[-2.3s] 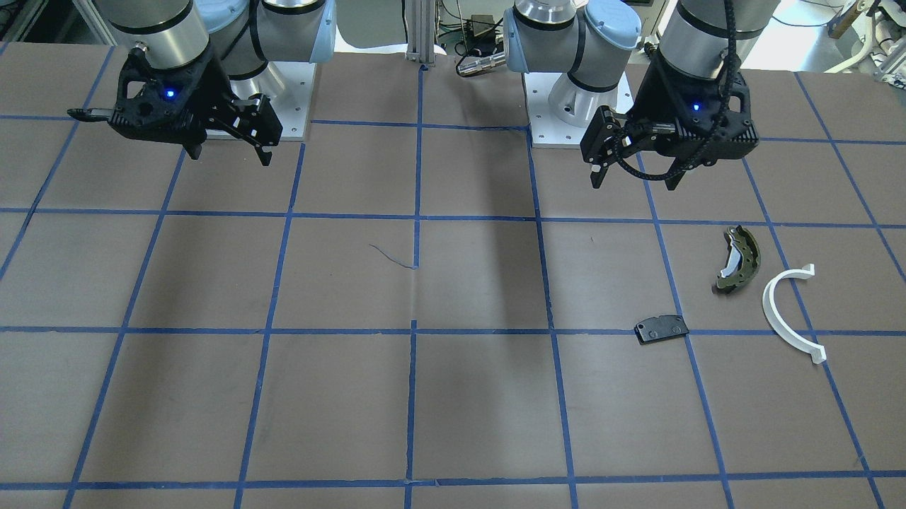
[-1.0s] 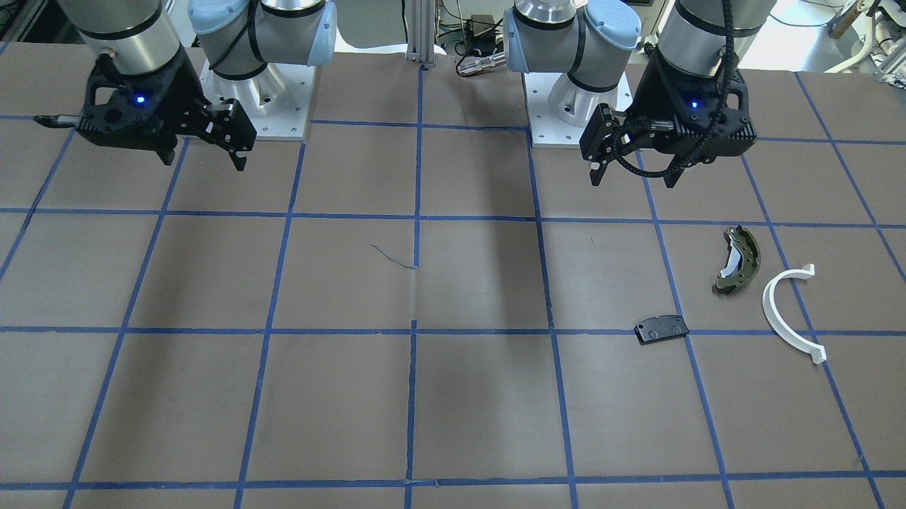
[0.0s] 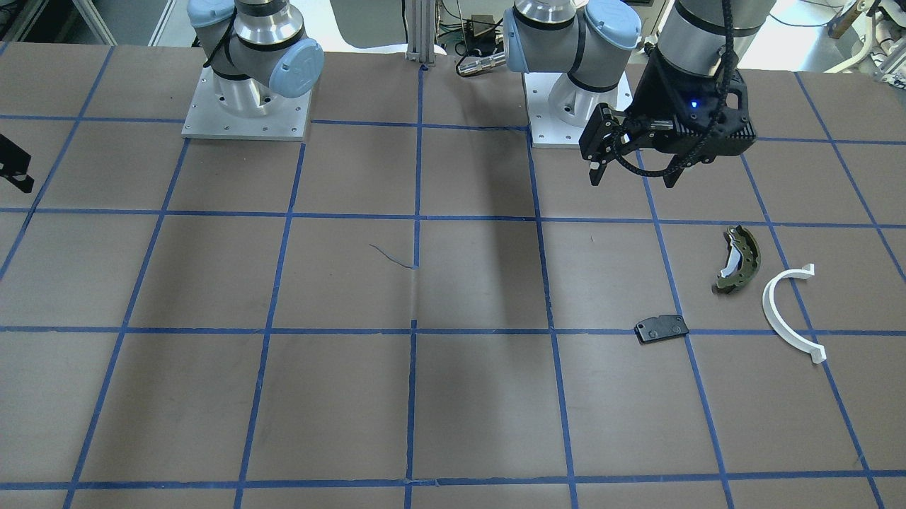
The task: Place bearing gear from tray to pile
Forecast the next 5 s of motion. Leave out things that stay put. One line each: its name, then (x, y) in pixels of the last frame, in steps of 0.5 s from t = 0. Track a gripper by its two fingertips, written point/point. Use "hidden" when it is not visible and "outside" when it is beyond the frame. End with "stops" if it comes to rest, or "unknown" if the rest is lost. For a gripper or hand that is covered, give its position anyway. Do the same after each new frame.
robot's right gripper: (28, 188)/outside outside outside outside outside outside outside outside outside outside outside

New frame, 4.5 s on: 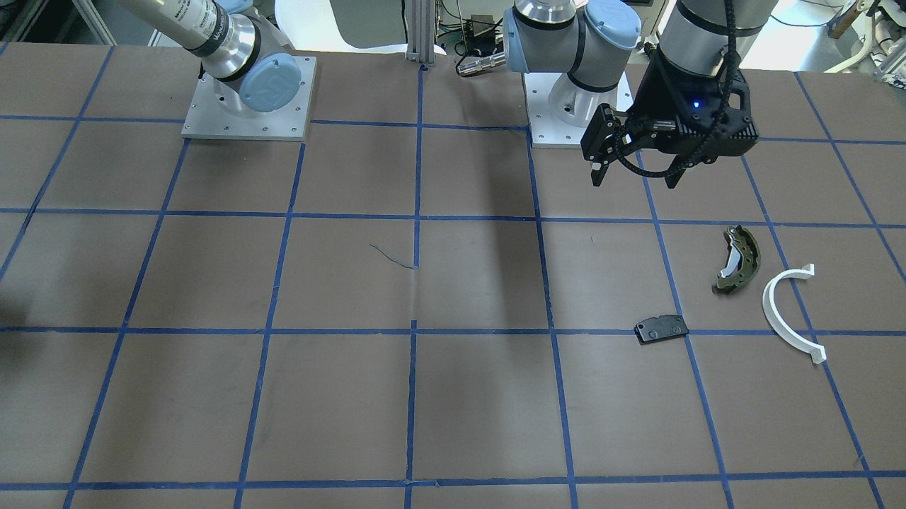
robot's left gripper: (665, 184)/(597, 182) (665, 184)/(598, 182) (665, 184)/(598, 182) (665, 184)/(598, 182) (665, 184)/(598, 182) (665, 184)/(598, 182) (666, 184)/(598, 182) (666, 184)/(598, 182) (667, 183)/(599, 182) (668, 184)/(601, 182) (653, 198)/(590, 198)
robot's right gripper: outside outside (7, 267)/outside (148, 272)/(133, 270) (308, 273)/(294, 270) (401, 280)/(388, 277) (444, 275)/(432, 272) (458, 272)/(446, 270) (460, 276)/(447, 274) (466, 280)/(432, 274) (420, 280)/(383, 275)

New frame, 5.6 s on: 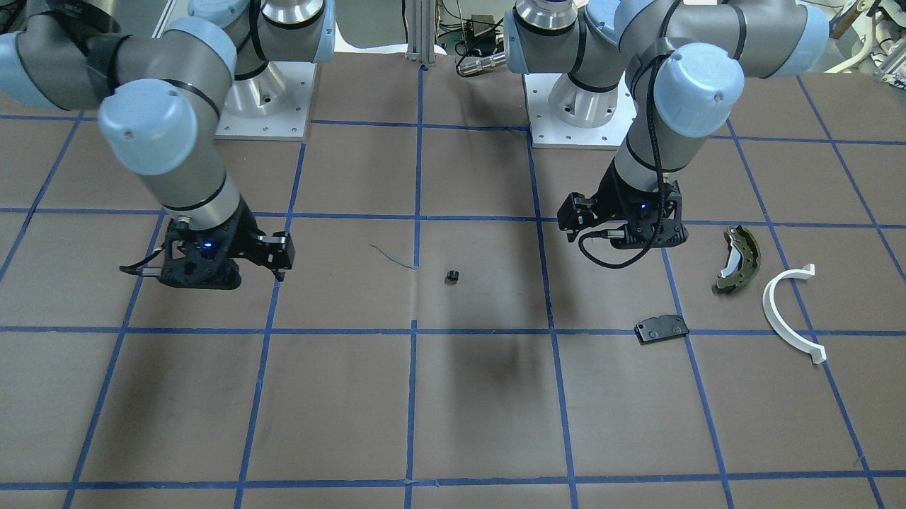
robot's left gripper: (625, 234)/(571, 237) (595, 238)/(546, 242) (535, 268)/(486, 265) (491, 272)/(444, 264) (479, 284)/(432, 277) (471, 289)/(433, 284) (454, 282)/(441, 280) (453, 283)/(441, 281) (483, 305)/(469, 304) (590, 327)/(576, 326) (662, 308)/(650, 307)
robot's right gripper: (279, 275)/(237, 274) (146, 280)/(101, 284) (60, 282)/(11, 291) outside outside outside outside outside outside outside outside

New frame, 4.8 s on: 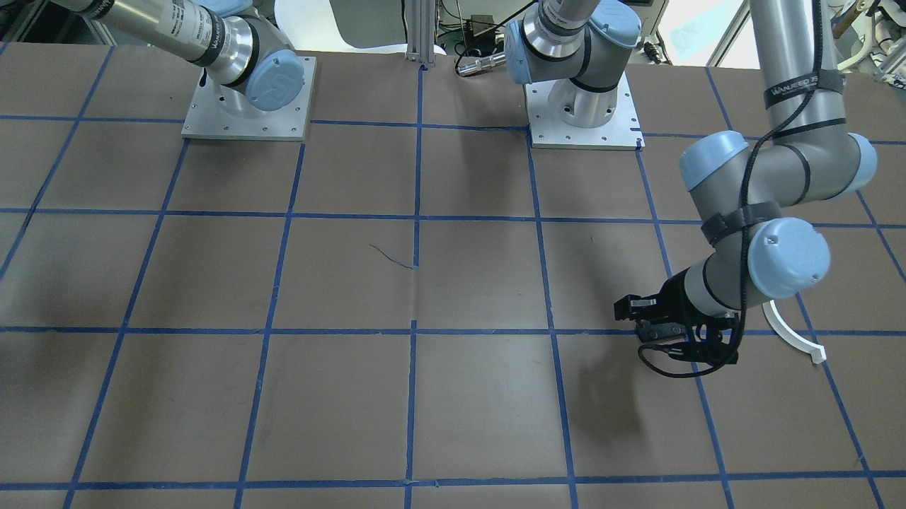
robot's left gripper: (643, 320)/(630, 319) (670, 298)/(658, 297) (677, 297)/(664, 295) (698, 297)/(655, 293) (689, 291)/(638, 290) (643, 259)/(582, 256) (639, 203)/(570, 197) (633, 180)/(566, 173) (628, 187)/(562, 180) (564, 228)/(506, 222) (509, 263)/(457, 261)
robot's right gripper: outside outside (79, 270)/(64, 267) (263, 264)/(248, 260) (389, 271)/(376, 267) (453, 282)/(441, 278) (469, 280)/(457, 277) (478, 282)/(433, 270) (421, 265)/(368, 255) (320, 255)/(260, 251) (254, 214)/(190, 211)

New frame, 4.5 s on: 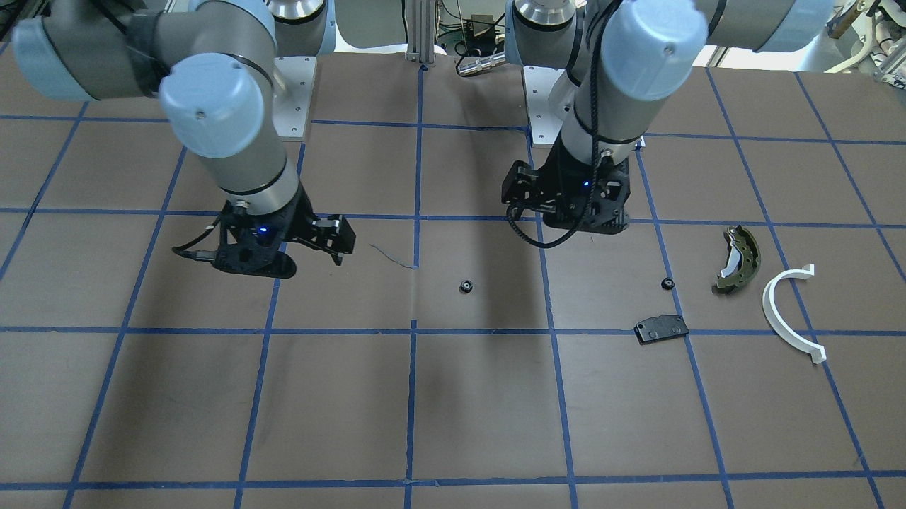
robot's left gripper: (562, 229)/(504, 223) (508, 263)/(456, 262) (493, 278)/(446, 277) (489, 282)/(447, 281) (484, 288)/(448, 287) (473, 292)/(458, 292) (497, 298)/(483, 298) (611, 284)/(597, 284) (697, 280)/(684, 279) (693, 284)/(680, 284) (693, 286)/(681, 286)
robot's right gripper: (317, 255)/(257, 250) (253, 213)/(188, 210) (239, 193)/(171, 189) (241, 182)/(174, 178) (240, 178)/(173, 174) (239, 166)/(170, 161) (241, 162)/(172, 157) (246, 161)/(178, 157) (256, 162)/(190, 160) stops

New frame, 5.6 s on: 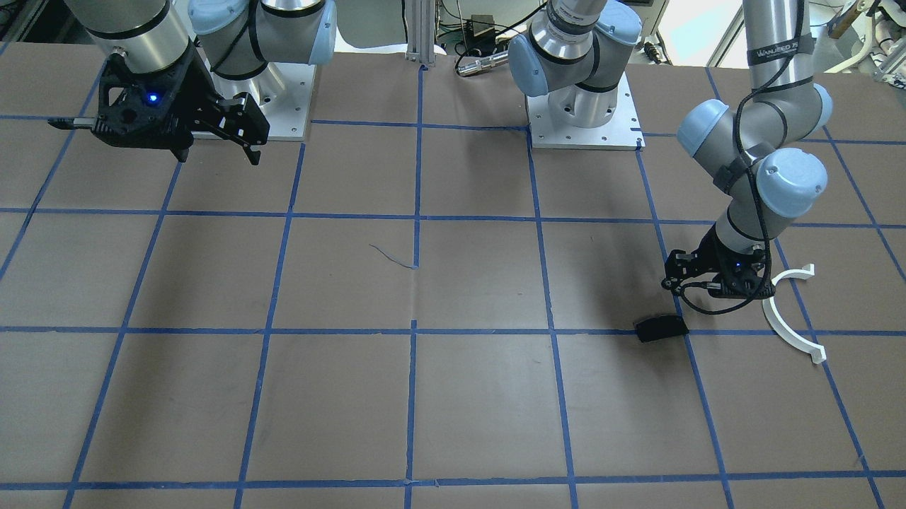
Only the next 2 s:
robot's left gripper: (719, 284)/(672, 283) (709, 279)/(656, 275) (661, 230)/(597, 229) (632, 162)/(562, 159) (619, 158)/(549, 154)

